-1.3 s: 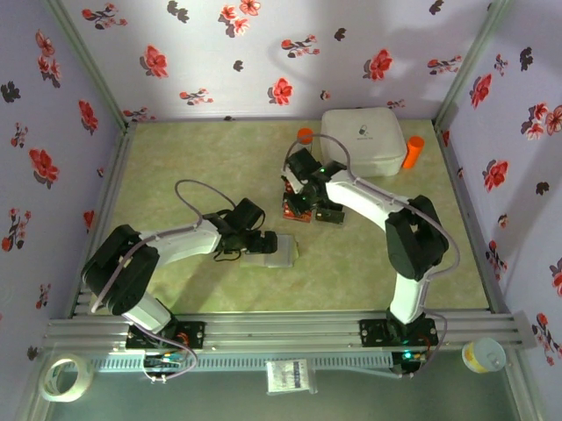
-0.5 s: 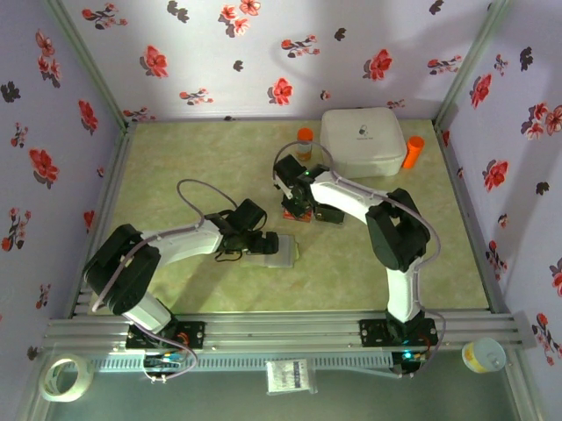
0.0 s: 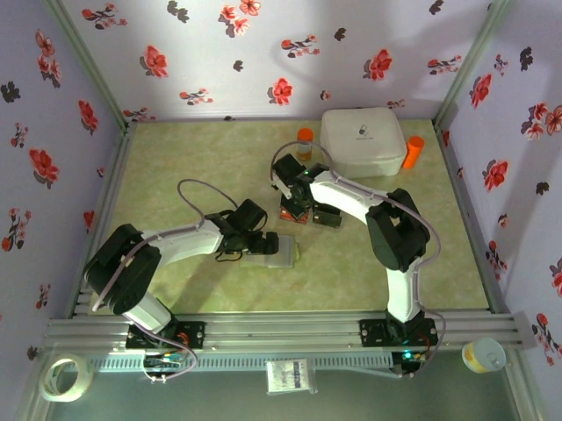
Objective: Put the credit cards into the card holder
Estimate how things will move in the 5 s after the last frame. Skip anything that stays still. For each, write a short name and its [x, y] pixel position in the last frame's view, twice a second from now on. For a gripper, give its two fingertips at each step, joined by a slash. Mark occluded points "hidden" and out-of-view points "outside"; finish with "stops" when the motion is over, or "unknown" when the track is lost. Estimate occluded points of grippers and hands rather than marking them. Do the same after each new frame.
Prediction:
red credit card: [294, 214] [293, 214] [292, 213] [292, 213] [289, 211] [287, 210] [279, 230] [272, 235] [270, 240] stops
robot's left gripper: [244, 247]/[273, 246] [244, 247]/[273, 247] [244, 247]/[273, 247] [244, 247]/[273, 247] [245, 245]/[274, 244] [235, 240]/[265, 240] [223, 245]/[254, 248] [219, 251]/[249, 254] stops
robot's right gripper: [298, 208]/[298, 207] [294, 212]/[299, 207] [295, 209]/[295, 208] [292, 210]/[293, 210] [291, 200]/[291, 199] [291, 210]/[292, 210] [286, 234]/[286, 234] [275, 237]/[276, 237] [273, 241]/[274, 241] [282, 245]/[282, 245] [276, 239]/[276, 239]

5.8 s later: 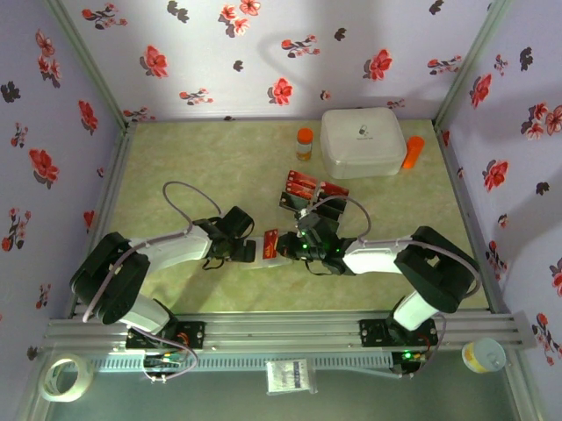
red credit card: [270, 244] [269, 246] [268, 248] [268, 249] [267, 251] [266, 251] [265, 251] [264, 251] [263, 251] [259, 251] [255, 252]
robot's left gripper: [216, 251]/[247, 252] [216, 251]/[247, 252] [216, 251]/[246, 253] [215, 251]/[245, 253] [215, 251]/[245, 253] [215, 251]/[245, 253] [214, 251]/[245, 252] [208, 250]/[239, 250] stops
robot's right gripper: [277, 244]/[278, 245] [276, 247]/[276, 247] [276, 249]/[276, 249] [275, 250]/[276, 250] [275, 252]/[276, 252] [274, 252]/[275, 252] [271, 252]/[272, 253] [272, 246]/[278, 247] [271, 248]/[272, 248] [260, 252]/[260, 252] [259, 248]/[260, 248]

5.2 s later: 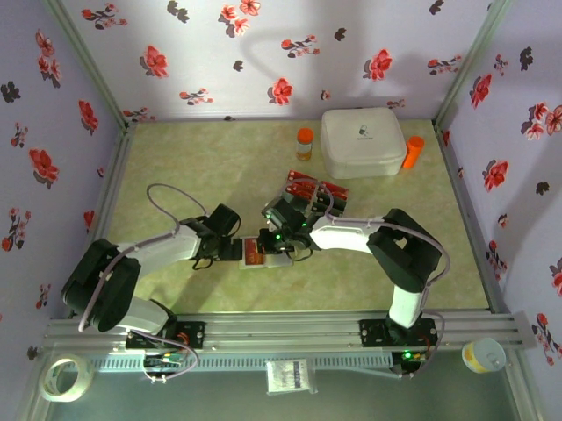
robot's left gripper: [203, 252]/[234, 252] [203, 252]/[234, 252] [203, 252]/[234, 252] [201, 252]/[232, 251] [200, 248]/[231, 246] [200, 247]/[231, 246] [200, 245]/[231, 243] [213, 243]/[243, 236] [235, 237]/[263, 227] [257, 230]/[284, 221] [259, 233]/[286, 224]
robot's right gripper: [260, 248]/[260, 248] [261, 249]/[262, 249] [261, 251]/[261, 251] [258, 251]/[258, 251] [259, 247]/[259, 247] [262, 248]/[262, 248] [259, 251]/[260, 251] [259, 251]/[259, 251] [271, 239]/[272, 239] [285, 233]/[286, 234] [288, 237]/[288, 237]

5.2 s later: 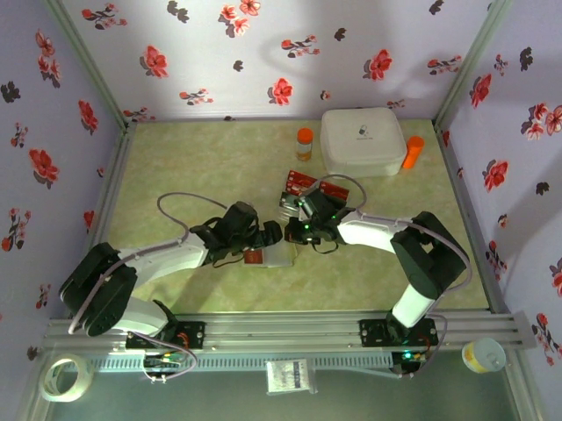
robot's left gripper: [251, 242]/[278, 233] [246, 243]/[272, 235] [242, 246]/[270, 242] [240, 247]/[268, 246] [240, 247]/[267, 247] [240, 247]/[264, 248] [240, 247]/[264, 248] [239, 247]/[265, 248] [234, 242]/[263, 242] [214, 236]/[243, 231] [208, 239]/[236, 231]
robot's right gripper: [286, 236]/[287, 237] [284, 237]/[284, 237] [282, 237]/[283, 237] [277, 242]/[277, 242] [276, 242]/[276, 242] [273, 239]/[278, 240] [271, 236]/[282, 238] [269, 235]/[279, 238] [267, 232]/[277, 236] [251, 234]/[262, 238] [245, 244]/[255, 248]

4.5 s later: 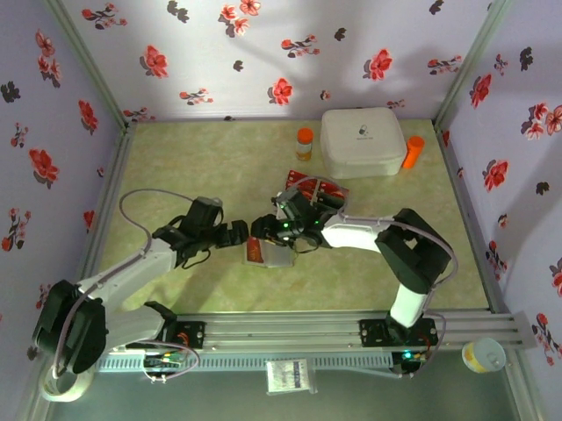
robot's left gripper: [214, 236]/[243, 231] [208, 238]/[236, 231] [208, 245]/[235, 238] [210, 254]/[238, 247] [213, 257]/[242, 253] stops
robot's right gripper: [251, 234]/[262, 238] [245, 244]/[255, 248] [253, 247]/[253, 247] [252, 246]/[253, 247] [252, 246]/[253, 247] [259, 241]/[259, 242] [258, 242]/[258, 242] [258, 242]/[259, 243] [280, 241]/[281, 241] [300, 249]/[302, 250] [299, 227]/[302, 227]

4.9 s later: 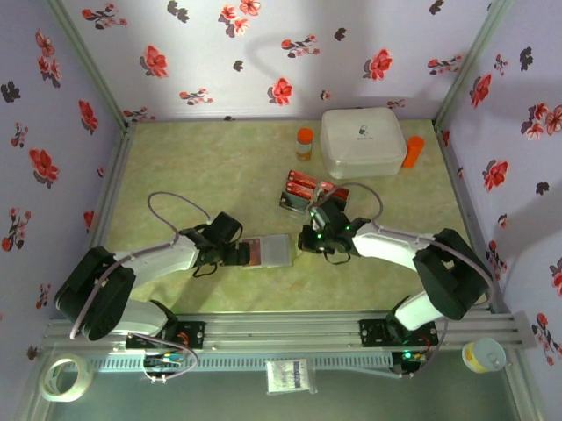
black credit card: hidden [324, 223] [324, 223] [324, 223] [325, 223] [326, 224] [320, 218] [302, 211] [282, 230] [272, 239] [271, 241]
clear rack of red and black cards: [313, 200] [313, 200] [313, 200] [313, 200] [313, 200] [313, 200] [333, 191] stops
robot's right gripper: [301, 243]/[302, 243] [308, 198]/[319, 195] [320, 216]/[329, 212] [323, 217]/[331, 213] [324, 221]/[329, 218] [327, 221]/[332, 218] [328, 218]/[329, 218] [312, 206]/[313, 206] [291, 236]/[291, 236] [279, 241]/[280, 241] [277, 245]/[278, 245]

